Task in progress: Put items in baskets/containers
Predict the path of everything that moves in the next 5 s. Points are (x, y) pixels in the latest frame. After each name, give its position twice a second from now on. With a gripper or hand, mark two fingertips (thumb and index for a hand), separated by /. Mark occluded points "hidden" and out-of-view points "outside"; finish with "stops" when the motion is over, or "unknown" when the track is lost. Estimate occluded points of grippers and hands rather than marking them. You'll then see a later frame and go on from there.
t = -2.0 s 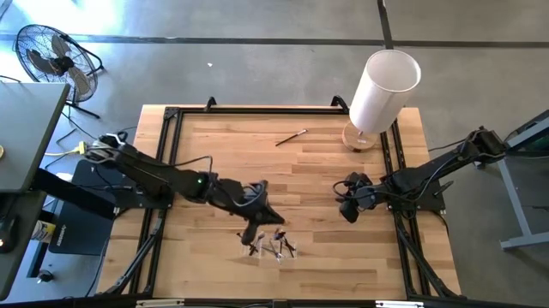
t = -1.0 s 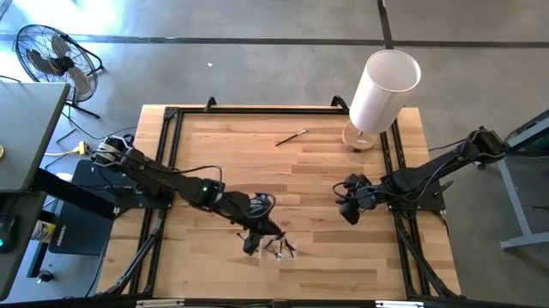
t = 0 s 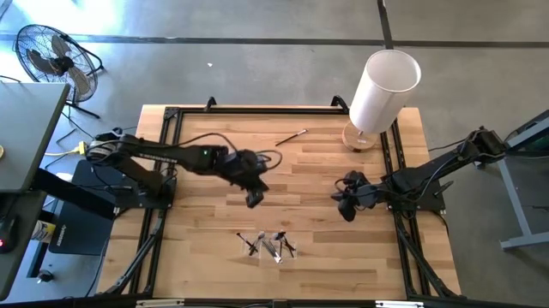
thin makeup brush with dark handle: (292, 138) (292, 138) (292, 138) (292, 138) (292, 138) (292, 138) (295, 143) (305, 169) stops
robot's left gripper: (270, 191)/(270, 191) (251, 177)/(251, 177) (237, 173)/(237, 173) (226, 170)/(226, 170) stops
robot's right gripper: (332, 197)/(332, 197) (321, 192)/(321, 192) (283, 175)/(283, 175) (285, 136)/(286, 136) (297, 129)/(302, 133) (302, 130)/(306, 134) (299, 140)/(301, 141) (301, 162)/(302, 162) (300, 161)/(304, 158) (297, 151)/(302, 148) (300, 153)/(304, 152)

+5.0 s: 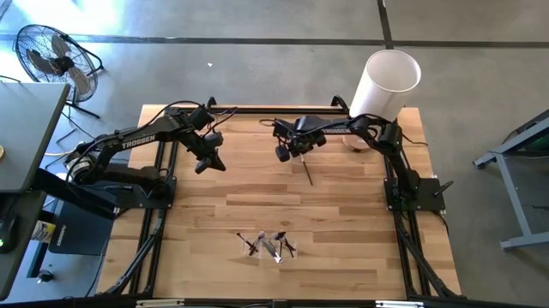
thin makeup brush with dark handle: (306, 169) (308, 170) (314, 178) (323, 204) (299, 212) (284, 239) (282, 245) stops
robot's left gripper: (225, 169)/(225, 169) (225, 169)/(225, 169) (225, 169)/(225, 169) (225, 173)/(225, 173) (235, 194)/(235, 194) (233, 208)/(233, 208) (228, 222)/(228, 222) (229, 218)/(229, 218) (235, 207)/(235, 207) (228, 176)/(228, 176) (215, 173)/(215, 173)
robot's right gripper: (300, 153)/(304, 152) (302, 155)/(303, 155) (302, 161)/(302, 161) (314, 182)/(314, 182) (301, 200)/(301, 200) (281, 234)/(281, 234) (285, 244)/(285, 244) (281, 243)/(282, 241) (285, 235)/(286, 224) (293, 200)/(293, 199) (294, 190)/(294, 190)

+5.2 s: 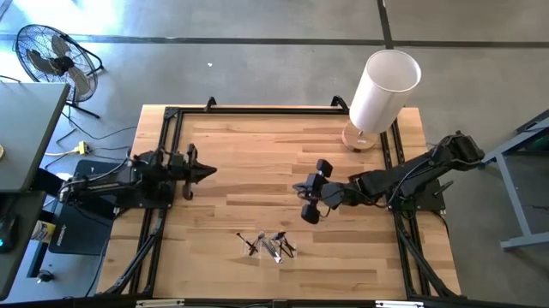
human hand: outside outside outside outside outside outside outside outside (0, 250)/(9, 245) (1, 243)/(11, 239) (1, 235)/(13, 231)
robot's right gripper: (294, 188)/(294, 187) (301, 191)/(301, 191) (312, 189)/(312, 189) (339, 179)/(339, 179) (345, 175)/(345, 175) stops

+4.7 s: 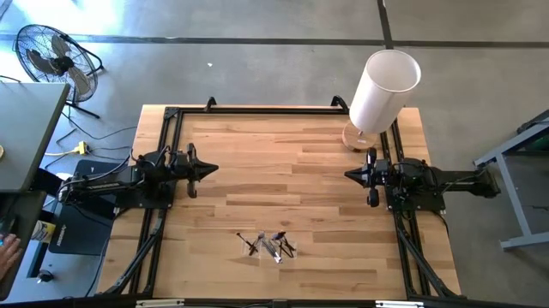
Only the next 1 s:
human hand: (1, 238)/(13, 235) (1, 233)/(13, 229) (0, 229)/(12, 222)

